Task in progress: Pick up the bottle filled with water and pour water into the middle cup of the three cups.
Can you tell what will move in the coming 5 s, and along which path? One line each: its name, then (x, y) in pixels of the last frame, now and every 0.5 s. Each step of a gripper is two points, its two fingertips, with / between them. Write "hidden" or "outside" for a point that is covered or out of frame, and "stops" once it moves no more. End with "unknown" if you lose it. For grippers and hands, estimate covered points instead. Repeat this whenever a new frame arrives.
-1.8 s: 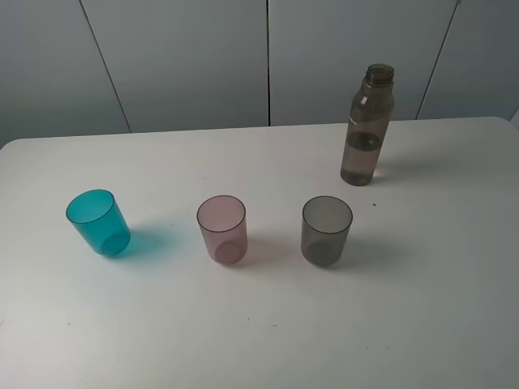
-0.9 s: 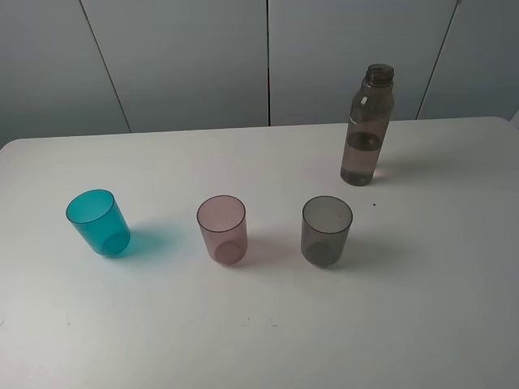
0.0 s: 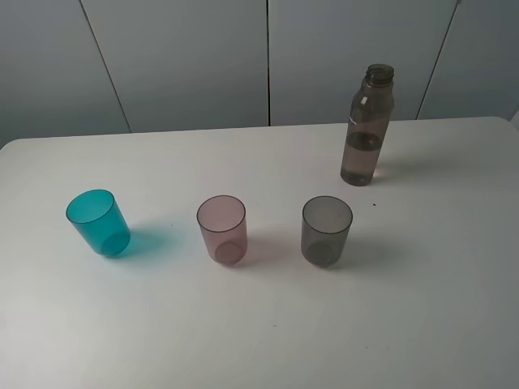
black robot gripper: outside outside outside (420, 109)/(462, 79) (395, 130)/(438, 108) (369, 152)/(412, 138) (351, 163)/(394, 154) (344, 161)/(387, 151) (339, 156)/(382, 145) (336, 144)/(382, 134) (333, 124)/(383, 118)

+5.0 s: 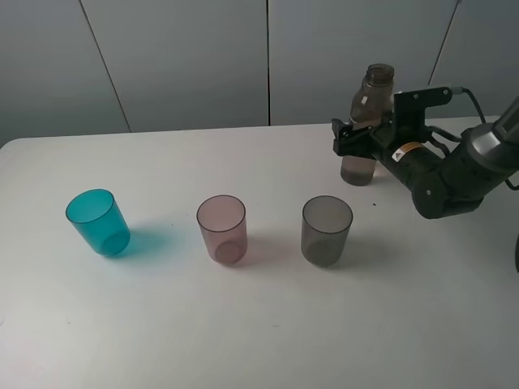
brown translucent bottle: (367, 127) (367, 127) (367, 127) (363, 127) (344, 120) (312, 96) (282, 104) (272, 114) (272, 121) (273, 125) (273, 126)
black robot gripper: (333, 124)/(383, 118) (330, 131)/(378, 124) (329, 131)/(376, 124) (332, 131)/(369, 125) (314, 127)/(349, 119) (279, 110)/(316, 94) (258, 123)/(289, 92) (264, 137)/(275, 89) (270, 141)/(266, 91) (274, 142)/(259, 94) (277, 142)/(257, 95)

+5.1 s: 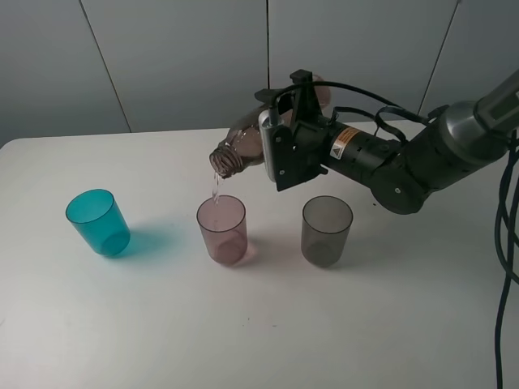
brown translucent bottle: (273, 126) (275, 124) (277, 122) (280, 119) (280, 119) (274, 122) (271, 120) (274, 101) (302, 82) (288, 102) (285, 117)
black robot gripper: (277, 142)/(256, 96) (280, 139)/(258, 94) (283, 137)/(259, 93) (287, 134)/(261, 91) (287, 132)/(259, 91) (282, 132)/(249, 97) (272, 136)/(256, 90) (256, 122)/(284, 80) (271, 102)/(302, 78) (259, 117)/(288, 99) (257, 129)/(285, 113)

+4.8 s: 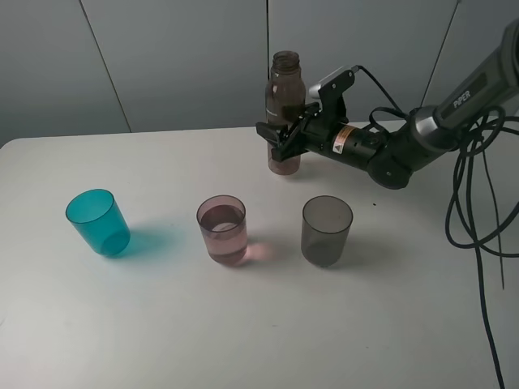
brown translucent bottle: (285, 114) (285, 122) stops
black robot gripper: (256, 127)/(285, 111) (257, 134)/(285, 117) (255, 136)/(285, 116) (253, 149)/(288, 123) (264, 154)/(300, 128) (280, 169)/(313, 140) (299, 177)/(330, 147) (344, 134)/(379, 114) (410, 124)/(435, 84) outside outside

